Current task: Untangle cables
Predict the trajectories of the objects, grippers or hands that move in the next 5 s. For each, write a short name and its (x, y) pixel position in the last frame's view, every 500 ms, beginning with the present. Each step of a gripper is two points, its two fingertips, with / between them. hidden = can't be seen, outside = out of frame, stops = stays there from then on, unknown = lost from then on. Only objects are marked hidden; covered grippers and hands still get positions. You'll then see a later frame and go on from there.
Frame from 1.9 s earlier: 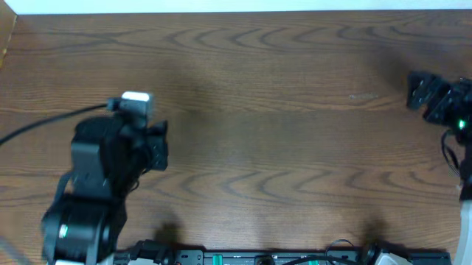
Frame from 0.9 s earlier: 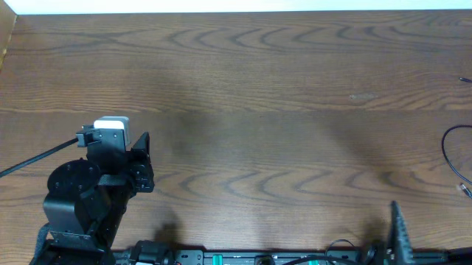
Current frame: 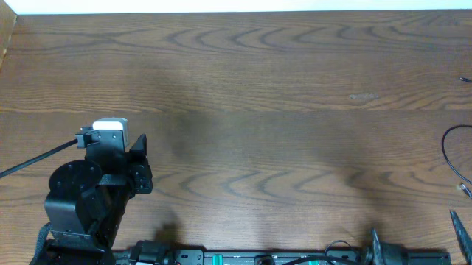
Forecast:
robot's left gripper: (124, 136)/(145, 137) (122, 136)/(143, 137) (122, 136)/(143, 136) (122, 136)/(143, 136) (122, 136)/(143, 136) (122, 135)/(142, 136) (122, 135)/(142, 135) (121, 134)/(142, 135) (121, 132)/(142, 133) (120, 130)/(141, 130) (106, 143)/(128, 142)
robot's right gripper: (376, 221)/(450, 206) (386, 199)/(467, 192) (392, 138)/(452, 138) (387, 137)/(433, 143) (376, 144)/(418, 151) (374, 146)/(414, 153) (370, 148)/(409, 156) (369, 148)/(407, 155) (365, 148)/(403, 154) (358, 146)/(398, 148) (358, 146)/(398, 148)

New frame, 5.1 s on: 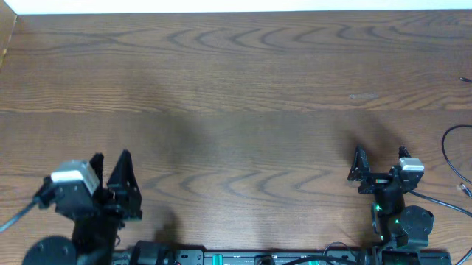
robot's left gripper: (105, 152)/(128, 151) (93, 197)/(142, 192) (115, 169)/(160, 165) (121, 156)/(163, 152) (130, 155)/(169, 151) (131, 153)/(170, 150) (133, 153)/(172, 150) (136, 154)/(174, 152) (137, 155)/(175, 153) (137, 155)/(175, 153) (133, 153)/(172, 150)

